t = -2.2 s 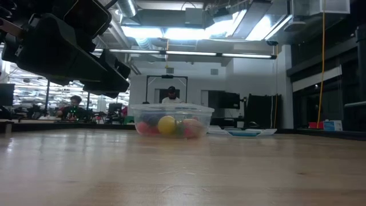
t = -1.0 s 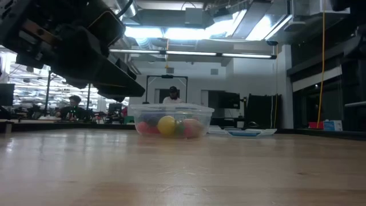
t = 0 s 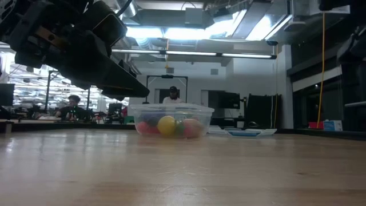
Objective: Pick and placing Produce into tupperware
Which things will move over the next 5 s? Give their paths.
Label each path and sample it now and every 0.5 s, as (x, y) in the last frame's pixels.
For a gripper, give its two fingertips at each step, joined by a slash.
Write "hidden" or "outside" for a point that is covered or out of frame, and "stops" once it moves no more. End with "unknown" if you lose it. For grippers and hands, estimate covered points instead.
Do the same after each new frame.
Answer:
robot's left gripper: (147, 94)/(137, 87) (147, 95)/(136, 88) (146, 96)/(136, 89) (146, 96)/(136, 89) (146, 96)/(136, 89) (146, 96)/(136, 89) (146, 96)/(136, 89) (146, 96)/(136, 89) (146, 96)/(136, 89) (146, 96)/(136, 89) (144, 100)/(133, 94)

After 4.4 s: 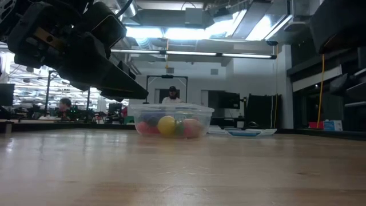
red toy cherry: hidden hidden hidden (365, 156) (361, 155) (353, 145) (307, 109) (261, 70) (251, 48) (241, 26) hidden
robot's left gripper: (146, 96)/(136, 89) (144, 100)/(134, 93) (144, 101)/(133, 94) (144, 100)/(133, 94) (144, 101)/(133, 94) (144, 100)/(133, 94) (148, 92)/(138, 85) (156, 70)/(147, 60) (142, 9)/outside (148, 14)/outside (177, 46)/(171, 39)
robot's right gripper: outside outside outside/(355, 178) outside/(350, 177) outside/(361, 180) outside/(365, 179) (305, 105)/(295, 108) (249, 65)/(249, 69) (233, 21)/(235, 30) (234, 18)/(231, 29) (198, 49)/(198, 55)

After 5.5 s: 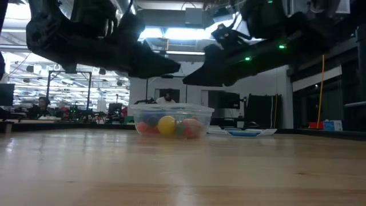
red toy cherry: hidden (170, 96) (178, 90) (177, 96) (175, 108) (176, 117) (177, 120) stops
robot's left gripper: (180, 69)/(181, 66) (149, 67)/(148, 64) (131, 67)/(128, 64) (129, 67)/(126, 63) (130, 67)/(125, 63) (130, 68)/(125, 64) (138, 56)/(130, 48) (107, 12)/(97, 2) (86, 7)/outside (88, 21)/(81, 14) (90, 31)/(83, 24)
robot's right gripper: (184, 82)/(188, 83) (172, 92)/(175, 92) (180, 82)/(180, 84) (174, 98)/(173, 100) (171, 112)/(169, 113) (171, 109)/(171, 113) (162, 80)/(162, 88) (187, 12)/(179, 28) outside outside (334, 4)/(301, 19)

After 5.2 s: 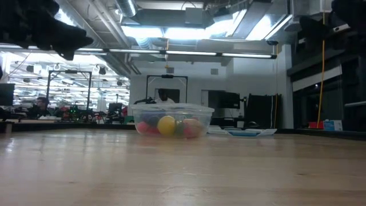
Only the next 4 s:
robot's left gripper: (92, 42)/(86, 35) (95, 46)/(88, 40) stops
robot's right gripper: (334, 3)/(301, 19) (304, 31)/(283, 45) (295, 37)/(278, 49) (337, 26)/(306, 42) outside/(329, 32) (352, 7)/(315, 21) stops

